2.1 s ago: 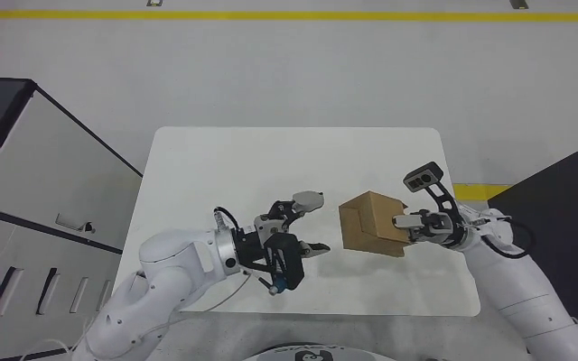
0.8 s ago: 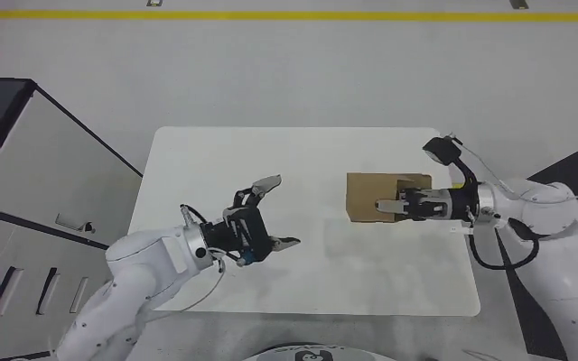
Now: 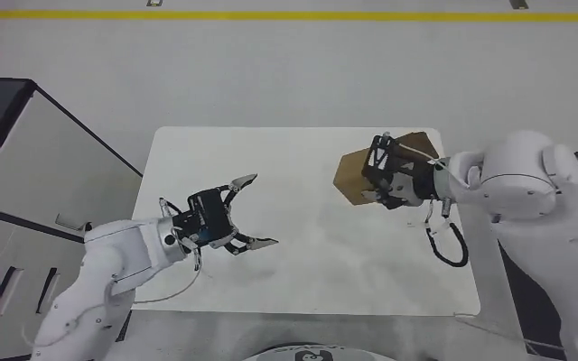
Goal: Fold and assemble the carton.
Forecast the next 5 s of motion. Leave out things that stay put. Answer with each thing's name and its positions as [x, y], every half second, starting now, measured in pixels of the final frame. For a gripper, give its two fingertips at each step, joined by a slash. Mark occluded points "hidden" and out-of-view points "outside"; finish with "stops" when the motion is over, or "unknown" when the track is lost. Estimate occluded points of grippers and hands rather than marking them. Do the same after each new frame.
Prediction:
brown cardboard carton: [380, 171] [380, 171] [380, 171] [348, 177] [333, 182] [318, 188] [314, 191] [310, 196] stops
robot's left gripper: [252, 170]/[277, 244] [221, 162]/[251, 233] [212, 165]/[237, 240] stops
robot's right gripper: [364, 192]/[364, 191] [364, 192]/[364, 191] [363, 192]/[364, 191] [341, 199]/[341, 199] [336, 204]/[336, 203] [316, 204]/[316, 203] [314, 208]/[314, 208] [311, 211]/[311, 210] [310, 212]/[310, 212] [309, 222]/[308, 203] [309, 220]/[310, 194]

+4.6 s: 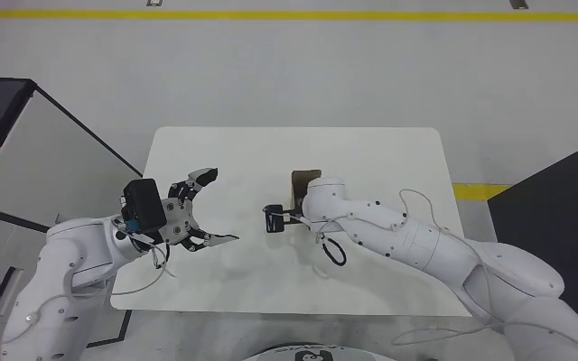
robot's left gripper: [212, 165]/[237, 240] [212, 165]/[237, 240] [212, 165]/[237, 240] [212, 165]/[237, 240] [212, 165]/[237, 240] [240, 172]/[261, 231] [276, 211]/[276, 212] [278, 210]/[278, 210] [294, 209]/[294, 209] [301, 209]/[301, 209] [298, 196]/[298, 196]
robot's right gripper: [308, 223]/[307, 200] [310, 220]/[312, 193] [321, 225]/[332, 186] [324, 228]/[338, 183] [337, 209]/[343, 186] [335, 195]/[342, 191] [328, 194]/[328, 194] [326, 195]/[326, 195] [322, 194]/[322, 194] stops

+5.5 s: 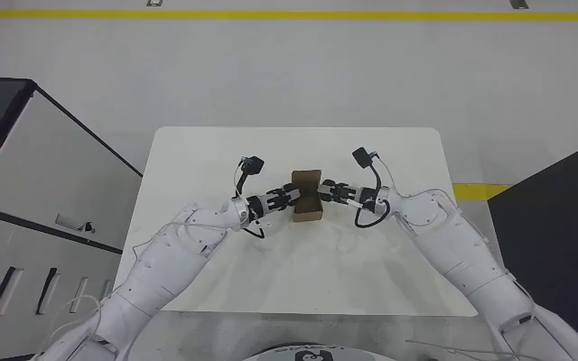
robot's left gripper: [300, 192]/[300, 192] [303, 193]/[303, 193] [306, 195]/[306, 195] [305, 196]/[305, 196] [303, 194]/[304, 194] [303, 194]/[303, 194] [301, 195]/[302, 195] [302, 196]/[302, 196] [302, 196]/[303, 196] [304, 194]/[304, 194] [287, 197]/[307, 202]
robot's right gripper: [317, 189]/[317, 189] [315, 190]/[315, 190] [312, 193]/[312, 193] [309, 194]/[309, 194] [308, 194]/[308, 194] [307, 195]/[307, 195] [306, 195]/[306, 195] [308, 196]/[308, 196] [309, 197]/[309, 197] [308, 196]/[308, 196] [331, 188]/[335, 194]

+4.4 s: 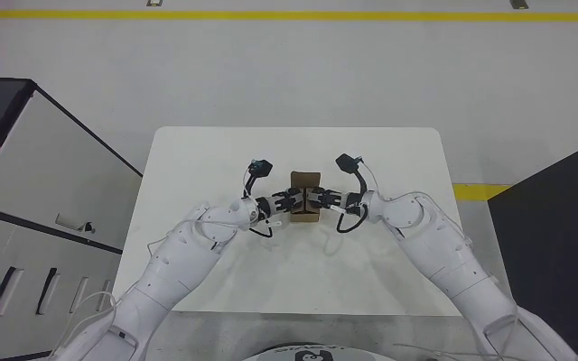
robot's left gripper: [303, 196]/[303, 196] [290, 194]/[308, 197] [286, 200]/[307, 208] [293, 211]/[309, 219] [298, 221]/[316, 229] [299, 220]/[318, 225] [289, 208]/[309, 211] [284, 197]/[301, 199] [282, 212]/[300, 211] [283, 200]/[300, 197] [276, 201]/[290, 197]
robot's right gripper: [308, 197]/[308, 197] [321, 190]/[327, 195] [345, 186]/[344, 195] [351, 170]/[342, 185] [340, 149]/[333, 167] [319, 144]/[316, 164] [319, 153]/[315, 174] [321, 157]/[317, 181] [319, 155]/[314, 176] [318, 162]/[314, 185] [325, 161]/[319, 182]

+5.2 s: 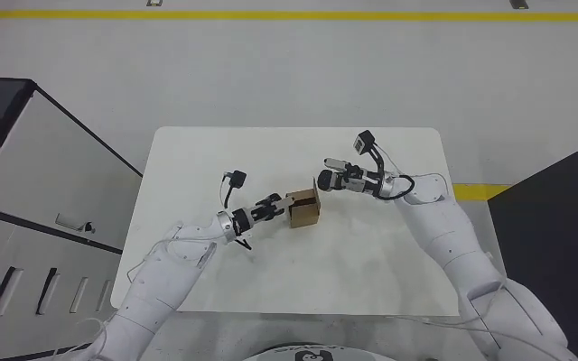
robot's left gripper: [280, 202]/[293, 200] [280, 200]/[281, 200] [283, 203]/[283, 203] [287, 206]/[287, 206] stops
robot's right gripper: [325, 161]/[319, 181] [326, 161]/[322, 180] [323, 161]/[322, 180] [323, 161]/[322, 180] [323, 171]/[332, 187] [320, 179]/[336, 189] [313, 184]/[337, 187] [322, 187]/[343, 187] [311, 191]/[325, 188] [313, 193]/[318, 191] [310, 193]/[313, 192]

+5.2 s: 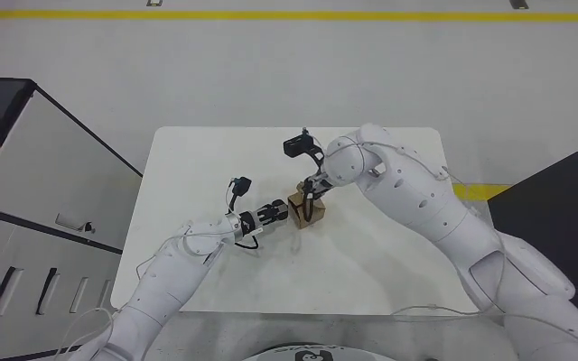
brown cardboard carton: [306, 207] [309, 205] [311, 204] [312, 202] [315, 200] [320, 196] [324, 193] stops
robot's right gripper: [308, 193]/[309, 193] [304, 196]/[305, 196] [304, 197]/[304, 197] [302, 197]/[310, 192] [310, 196]/[311, 195] [309, 194]/[311, 193] [302, 194]/[319, 181] [301, 183]/[320, 172] [319, 171]/[340, 163] [326, 174]/[342, 168] [322, 183]/[335, 176]

